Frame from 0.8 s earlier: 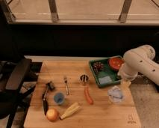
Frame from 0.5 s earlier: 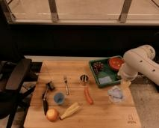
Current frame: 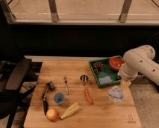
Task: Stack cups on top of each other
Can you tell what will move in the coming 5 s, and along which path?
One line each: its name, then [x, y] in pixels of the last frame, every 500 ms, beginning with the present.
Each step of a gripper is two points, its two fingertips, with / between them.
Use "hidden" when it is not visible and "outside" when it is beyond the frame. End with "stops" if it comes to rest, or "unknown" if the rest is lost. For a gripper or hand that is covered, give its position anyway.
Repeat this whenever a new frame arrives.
robot's right gripper: [122, 90]/[118, 75] [122, 90]/[118, 75] [122, 90]/[118, 75] [115, 88]/[111, 74] [103, 85]/[98, 72] [92, 85]/[86, 72] [89, 87]/[83, 75] [87, 89]/[82, 77] [87, 89]/[82, 79] [85, 88]/[83, 83] [85, 84]/[85, 83]

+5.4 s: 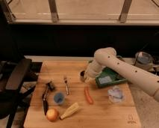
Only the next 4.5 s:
small metal cup: [84, 76] [83, 80] [74, 86] [67, 91] [62, 93] [57, 95] [55, 96] [55, 96] [56, 95] [59, 97]
robot's right gripper: [86, 81]/[85, 80] [86, 87]/[85, 86] [77, 93]/[76, 92] [70, 97]/[69, 96] [63, 99]/[62, 98] [60, 101]/[59, 101] [59, 100]/[58, 99] [62, 103]/[54, 97] [65, 104]/[51, 92] [68, 103]/[54, 90]

